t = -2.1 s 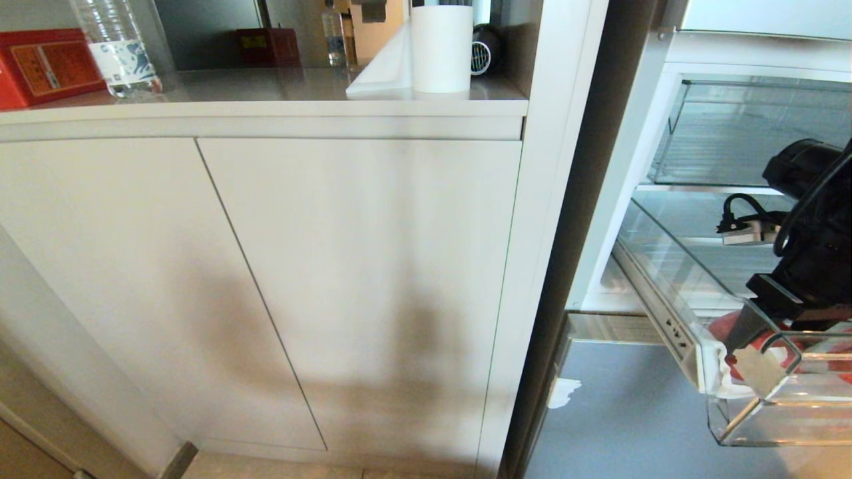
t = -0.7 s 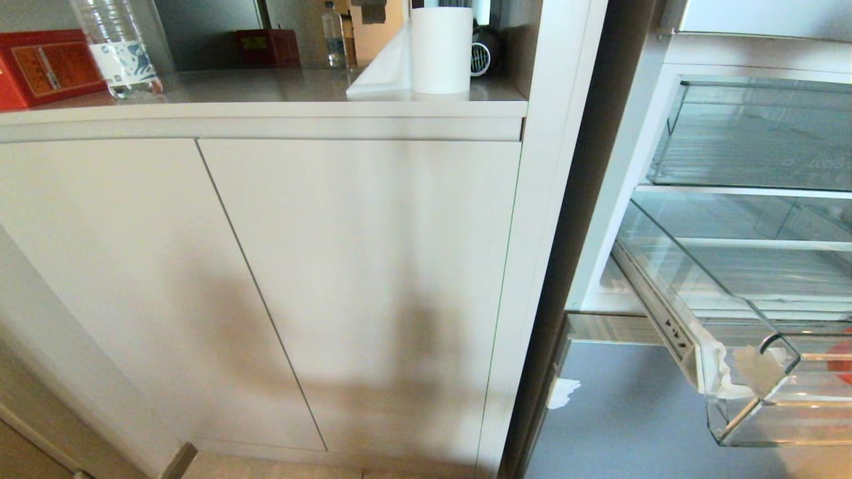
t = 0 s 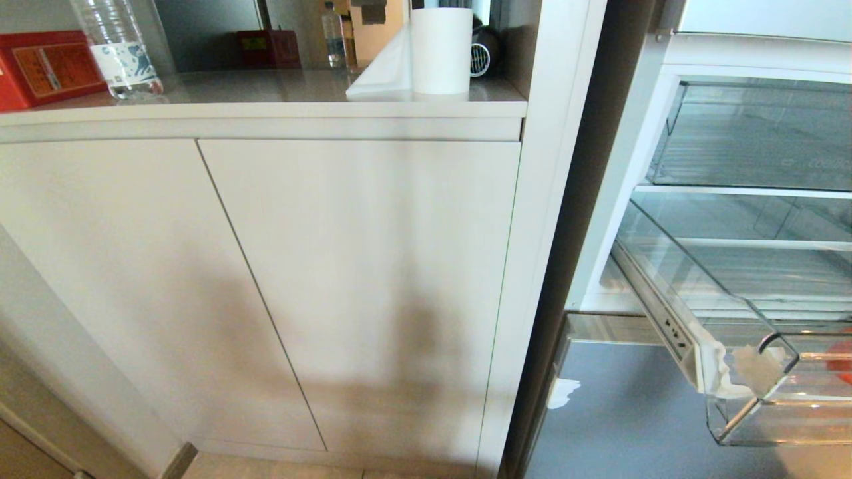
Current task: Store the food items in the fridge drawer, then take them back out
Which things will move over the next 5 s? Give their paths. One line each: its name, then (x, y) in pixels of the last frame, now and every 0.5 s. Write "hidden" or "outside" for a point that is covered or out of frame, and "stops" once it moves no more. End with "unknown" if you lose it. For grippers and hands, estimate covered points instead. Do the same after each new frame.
red bell pepper: (847, 362) (847, 362) (841, 355) (700, 301) (564, 272) (489, 261) (476, 260) (463, 259) stops

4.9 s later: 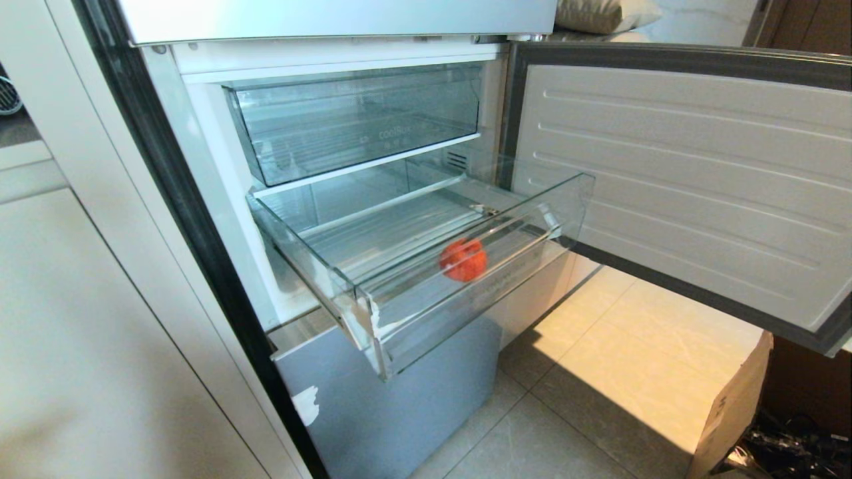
red bell pepper: (463, 259) (463, 259) (463, 259) (463, 259) (463, 259) (463, 259) (463, 259) (468, 260) (530, 265) (661, 287) (813, 337)

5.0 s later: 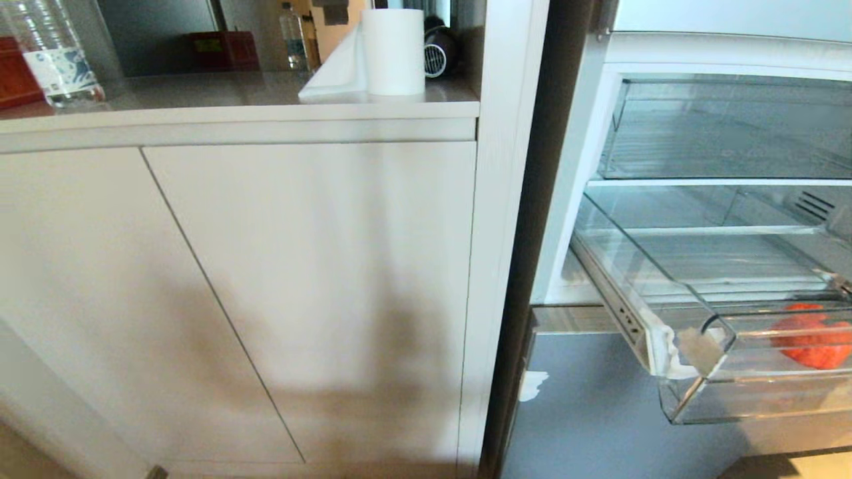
red bell pepper: (813, 337) (806, 363) (773, 394) (761, 408) stops
robot's right gripper: outside outside outside outside outside (825, 307) (781, 348) (779, 370) (776, 393) (770, 408) (775, 416)

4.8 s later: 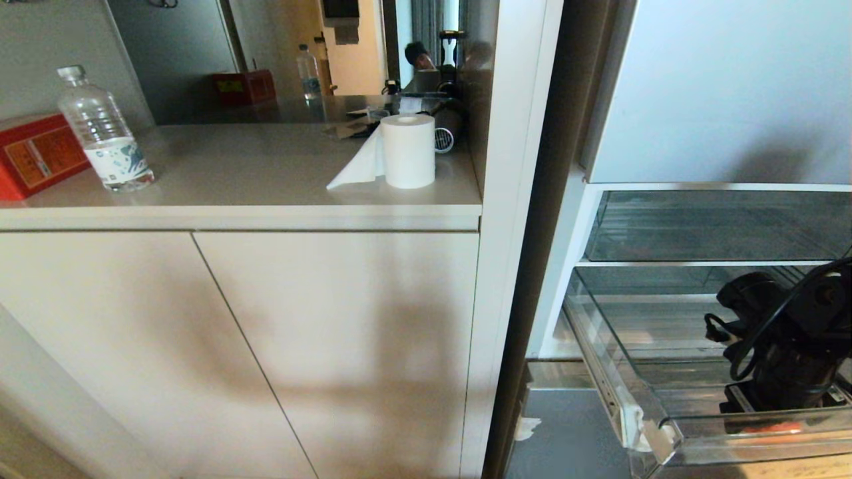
red bell pepper: (764, 410) (764, 410) (776, 399) (773, 362) (769, 331) hidden hidden hidden hidden hidden hidden
robot's right gripper: (774, 414) (777, 417) (787, 400) (783, 366) (806, 325) outside stops

